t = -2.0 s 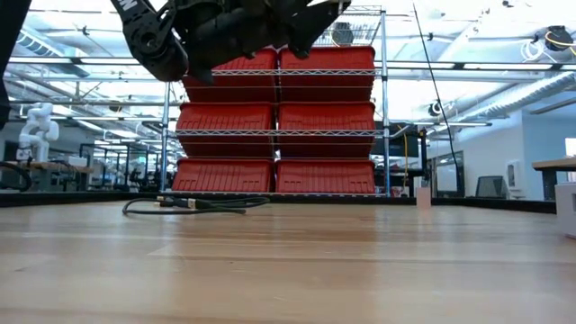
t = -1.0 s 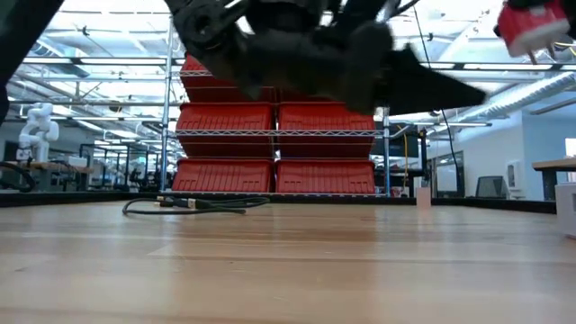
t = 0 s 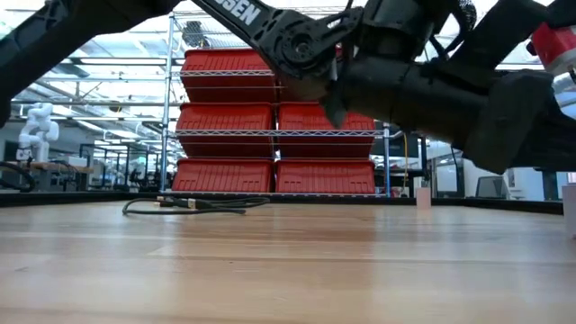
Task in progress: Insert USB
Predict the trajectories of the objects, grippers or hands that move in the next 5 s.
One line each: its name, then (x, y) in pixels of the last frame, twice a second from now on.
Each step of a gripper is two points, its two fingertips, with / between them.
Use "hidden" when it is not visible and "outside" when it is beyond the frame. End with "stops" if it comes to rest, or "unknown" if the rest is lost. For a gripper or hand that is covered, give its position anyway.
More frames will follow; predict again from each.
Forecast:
white power strip: (572, 211) (553, 212) (506, 212) (425, 208) (413, 207) (416, 207) (417, 207) (417, 207) (418, 207) stops
red USB charger: (560, 45) (566, 49) (558, 47) (460, 63) (407, 94) (380, 132) (375, 148) (379, 149) (382, 155) (384, 161) (386, 163)
robot's left gripper: outside (531, 185)/(531, 185) (427, 191)/(427, 191) (301, 183)/(301, 183) (313, 157)/(313, 157) (315, 111)/(315, 111) (307, 111)/(307, 111) stops
robot's right gripper: (542, 24)/(532, 41) (553, 25)/(541, 43) (537, 26)/(528, 42) (439, 51)/(439, 61) (369, 93)/(371, 99) (360, 121)/(362, 127) (361, 130)/(363, 137) (363, 134)/(365, 140) (368, 150)/(371, 154) (371, 165)/(376, 170) (367, 168)/(372, 174)

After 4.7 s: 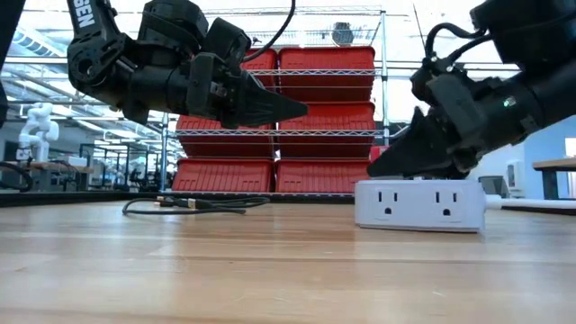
white power strip: (420, 206) (423, 207) (425, 207) (426, 207) (429, 208) stops
robot's left gripper: (307, 112)/(307, 112) (307, 112)/(307, 112) (305, 121)/(305, 121) (269, 134)/(269, 134) (220, 162)/(220, 162) (199, 180)/(200, 183) (188, 205)/(190, 209) (204, 188)/(204, 188) (219, 158)/(219, 158) (205, 206)/(207, 209) (217, 205)/(217, 205)
robot's right gripper: (369, 176)/(376, 183) (359, 144)/(365, 154) (373, 126)/(377, 130) (378, 152)/(378, 152) (369, 137)/(369, 139) (356, 117)/(358, 122) (353, 117)/(355, 121) stops

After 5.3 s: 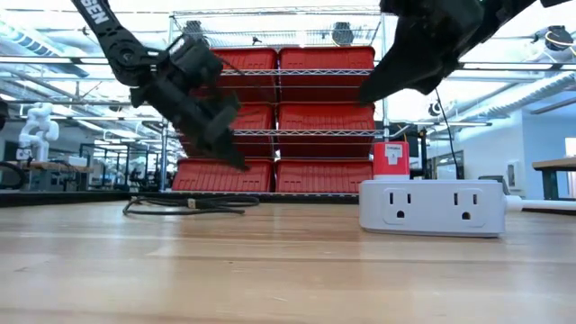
robot's left gripper: (249, 166)/(249, 166) (216, 187)/(218, 188) (225, 201)/(228, 202) (225, 216)/(227, 218) (226, 204)/(226, 204) (249, 145)/(249, 145) (213, 198)/(214, 200) (219, 212)/(220, 212) (248, 165)/(248, 165) (220, 173)/(220, 174) (202, 213)/(202, 213)
robot's right gripper: (359, 93)/(360, 100) (376, 65)/(377, 74) (375, 66)/(376, 75) (375, 67)/(377, 75) (375, 67)/(376, 75) (366, 53)/(369, 65) (361, 49)/(364, 61) (361, 50)/(364, 62) (366, 47)/(368, 59) (362, 51)/(365, 63) (353, 66)/(358, 76)

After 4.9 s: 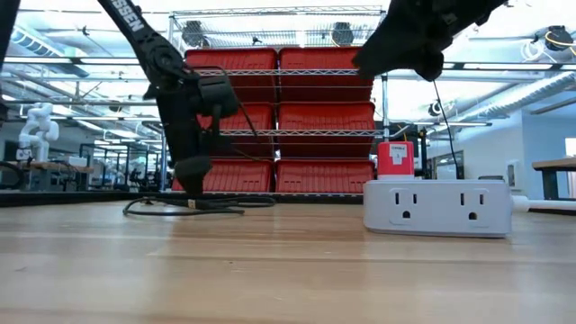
white power strip: (438, 208) (443, 208) (443, 208) (444, 208) (445, 208) (447, 208) (449, 208) stops
black USB cable: (199, 206) (199, 206) (204, 207) (217, 207) (229, 208) (239, 208) stops
robot's left gripper: (198, 208)/(198, 209) (218, 213)/(218, 213) (248, 213)/(248, 213) (296, 212)/(296, 212) (342, 211)/(342, 211) (337, 211)/(337, 211) (304, 171)/(305, 171) (266, 125)/(266, 125) (282, 122)/(284, 114) (281, 127)/(283, 118) (280, 131)/(282, 122)
robot's right gripper: (354, 64)/(359, 75) (352, 66)/(357, 77) (353, 65)/(356, 77) (349, 92)/(357, 104) (350, 167)/(366, 173) (335, 200)/(351, 205) (335, 206)/(336, 206) (309, 143)/(309, 143) (294, 102)/(294, 102) (341, 173)/(350, 174) (339, 214)/(349, 214)

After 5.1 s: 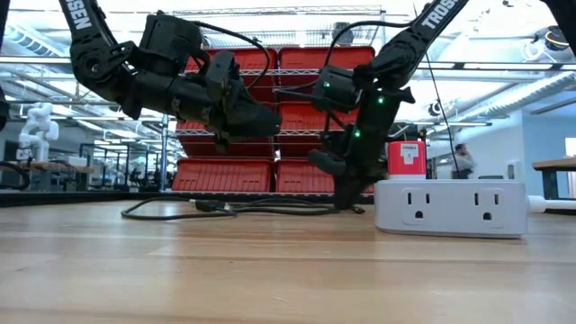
white power strip: (452, 208) (452, 208) (454, 208) (457, 209) (458, 209) (458, 209) (460, 209) (461, 209) (464, 209) stops
black USB cable: (241, 209) (236, 204) (229, 187) (224, 208) (228, 208) (228, 208) (227, 202) (217, 186) (212, 205) stops
robot's left gripper: (280, 131)/(282, 122) (280, 131)/(282, 122) (279, 119)/(283, 113) (285, 110)/(288, 102) (284, 123)/(289, 111) (283, 127)/(288, 116) (280, 138)/(286, 128) (283, 127)/(288, 116) (286, 115)/(292, 102) (263, 121)/(267, 109) (242, 135)/(244, 123)
robot's right gripper: (340, 214)/(346, 214) (326, 189)/(327, 189) (306, 113)/(306, 113) (293, 84)/(293, 84) (333, 174)/(339, 175) (327, 214)/(337, 215) (324, 186)/(324, 186) (290, 126)/(290, 126) (285, 99)/(285, 99) (309, 141)/(309, 141) (305, 164)/(314, 168)

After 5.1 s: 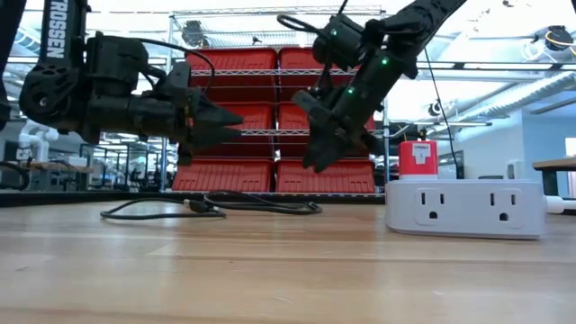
white power strip: (466, 209) (468, 209) (471, 209) (473, 209) (476, 209) (479, 209) (482, 209) (486, 209) (490, 210) (495, 210) (499, 210)
red USB charger: (419, 160) (419, 160) (422, 160) (424, 160) (426, 160) (428, 160) (431, 160) (434, 159) (437, 159) (440, 159) (443, 159)
black USB cable: (214, 206) (214, 206) (214, 206) (214, 206) (217, 196) (219, 184) (216, 168) (200, 151) (183, 150) (179, 150) (176, 150)
robot's left gripper: (242, 135)/(244, 123) (242, 140)/(244, 128) (242, 140)/(244, 129) (242, 140)/(244, 128) (243, 135)/(244, 123) (251, 57)/(239, 45) outside (233, 30)/(225, 26) outside outside outside
robot's right gripper: (304, 165)/(315, 170) (300, 183)/(313, 188) (302, 197)/(313, 200) (294, 195)/(309, 200) (303, 200)/(304, 200) (290, 114)/(290, 114) (305, 89)/(305, 89) (268, 3)/(268, 3) (255, 2)/(255, 2) outside (256, 11)/(257, 16)

